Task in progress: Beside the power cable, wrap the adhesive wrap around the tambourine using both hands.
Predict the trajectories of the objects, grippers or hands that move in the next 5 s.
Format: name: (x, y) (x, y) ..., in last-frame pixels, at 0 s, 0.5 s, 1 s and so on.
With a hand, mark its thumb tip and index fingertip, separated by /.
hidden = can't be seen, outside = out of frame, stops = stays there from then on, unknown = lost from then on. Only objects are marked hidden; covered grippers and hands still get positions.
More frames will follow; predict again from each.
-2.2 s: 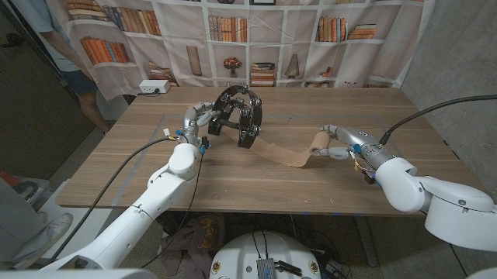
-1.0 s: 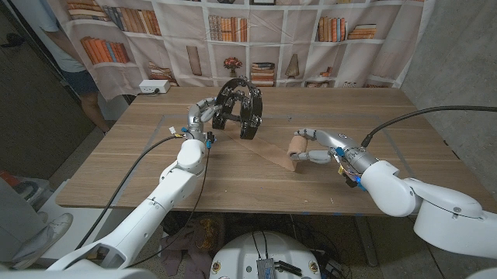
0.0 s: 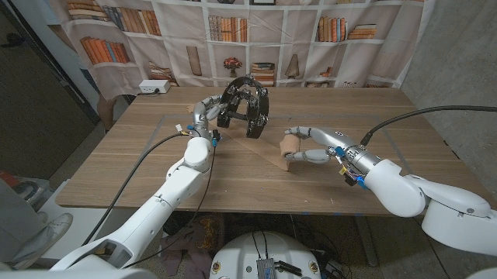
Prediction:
black tambourine: (245, 106) (249, 106) (254, 106) (258, 108) (261, 111) (264, 112) (266, 114) (266, 116) stops
tan adhesive wrap: (261, 145) (259, 144) (257, 144) (255, 143) (253, 142) (251, 142) (250, 141) (252, 138) (253, 135) (253, 129) (253, 122)
left robot hand: (226, 105)/(224, 98) (230, 104)/(228, 96) (234, 103)/(232, 95) (238, 104)/(236, 95) (241, 106)/(239, 97) (245, 107)/(243, 98) (249, 108)/(247, 99) stops
right robot hand: (286, 157)/(285, 132) (284, 158)/(281, 133) (283, 160)/(276, 134) (282, 161)/(272, 134) (280, 161)/(268, 135) (278, 160)/(264, 134) (275, 157)/(261, 130) (273, 148)/(260, 120) (271, 138)/(259, 109) (269, 127)/(258, 99) (272, 114)/(257, 88)

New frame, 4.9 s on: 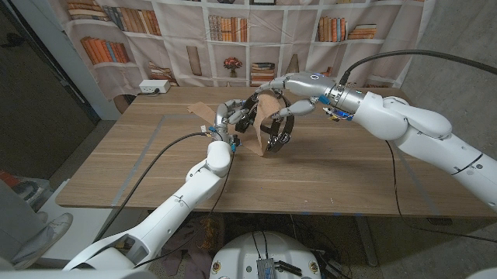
tan adhesive wrap: (253, 123) (252, 118) (253, 112) (255, 109) (257, 107) (261, 104) (263, 102) (266, 101) (268, 99) stops
right robot hand: (272, 116)/(256, 91) (270, 106)/(259, 80) (275, 93)/(264, 66) (279, 84)/(270, 59) (283, 82)/(278, 57) (290, 76)/(286, 50) (296, 77)/(292, 52) (302, 77)/(299, 53) (307, 79)/(305, 56) (311, 84)/(311, 64) (316, 89)/(316, 71)

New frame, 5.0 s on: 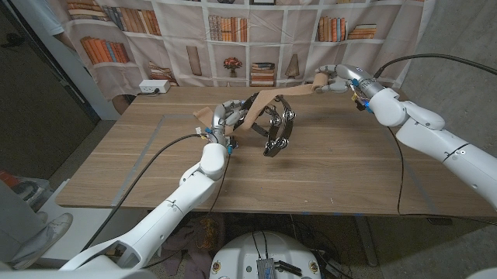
black tambourine: (265, 123) (263, 119) (262, 118) (262, 118) (262, 120) (262, 122) (262, 122) (262, 121) (263, 115) (264, 110) (264, 105)
tan adhesive wrap: (269, 95) (269, 94) (269, 93) (271, 92) (276, 90) (281, 88) (283, 88) (287, 94) (284, 97) (281, 101) (276, 103)
left robot hand: (246, 112)/(245, 102) (244, 108)/(243, 97) (243, 106)/(242, 96) (243, 107)/(242, 97) (242, 108)/(241, 99) (241, 110)/(241, 101) (240, 110)/(240, 101) (240, 109)/(240, 100) (239, 106)/(240, 96) (239, 103)/(240, 92) (238, 99)/(239, 88)
right robot hand: (316, 89)/(316, 71) (315, 96)/(315, 78) (316, 98)/(315, 80) (319, 94)/(319, 76) (328, 86)/(329, 68) (336, 78)/(339, 59) (339, 81)/(344, 64) (337, 94)/(342, 77) (330, 102)/(334, 85) (323, 110)/(326, 94) (315, 120)/(317, 103)

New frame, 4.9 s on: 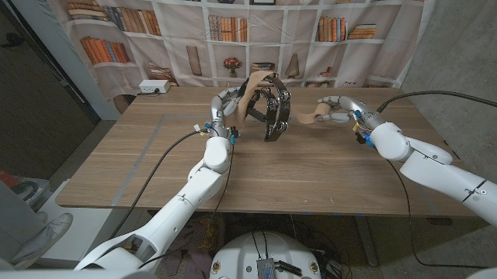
black tambourine: (264, 105) (263, 102) (262, 100) (262, 98) (262, 96) (263, 93) (264, 93) (264, 92) (263, 92) (261, 93) (259, 93)
tan adhesive wrap: (277, 103) (273, 104) (270, 105) (267, 105) (264, 102) (260, 100) (260, 102) (260, 104) (258, 105) (255, 105) (252, 106)
left robot hand: (238, 100)/(240, 88) (237, 98)/(237, 86) (237, 96)/(235, 85) (237, 95)/(235, 84) (237, 92)/(234, 82) (238, 90)/(235, 80) (238, 89)/(235, 79) (239, 88)/(236, 78) (238, 89)/(236, 78) (236, 90)/(233, 79) (234, 90)/(231, 79)
right robot hand: (316, 118)/(318, 101) (309, 127)/(311, 110) (304, 134)/(304, 117) (301, 137)/(301, 119) (295, 136)/(294, 119) (286, 138)/(285, 121) (281, 141)/(284, 125) (276, 144)/(281, 128) (273, 145)/(278, 128) (269, 145)/(274, 128) (263, 148)/(266, 131)

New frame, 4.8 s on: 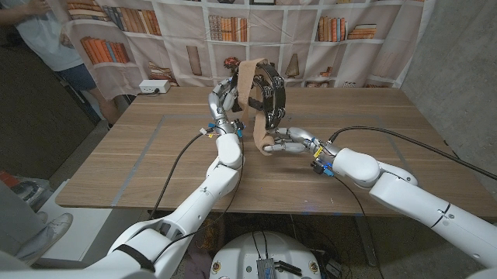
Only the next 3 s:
black tambourine: (260, 93) (256, 92) (252, 92) (248, 91) (248, 93) (252, 96) (254, 97)
tan adhesive wrap: (253, 106) (250, 105) (246, 104) (242, 103) (242, 103) (245, 105) (246, 105)
left robot hand: (235, 90)/(232, 79) (232, 90)/(228, 79) (228, 89)/(224, 79) (224, 89)/(220, 78) (223, 88)/(220, 76) (228, 89)/(226, 78) (229, 90)/(225, 81)
right robot hand: (264, 148)/(268, 132) (261, 147)/(264, 131) (257, 145)/(260, 130) (254, 144)/(256, 129) (252, 143)/(253, 128) (256, 139)/(256, 123) (257, 133)/(255, 117)
human hand on the left: (43, 2)/(50, 7) (30, 6)/(37, 11) (17, 10)/(24, 16) (4, 15)/(11, 20) (5, 13)/(12, 18) (8, 11)/(16, 17) (11, 9)/(19, 15)
human hand on the right: (63, 41)/(70, 47) (56, 42)/(62, 47) (49, 42)/(55, 48) (43, 43)/(47, 49) (45, 42)/(49, 48) (50, 43)/(55, 49) (54, 43)/(58, 50)

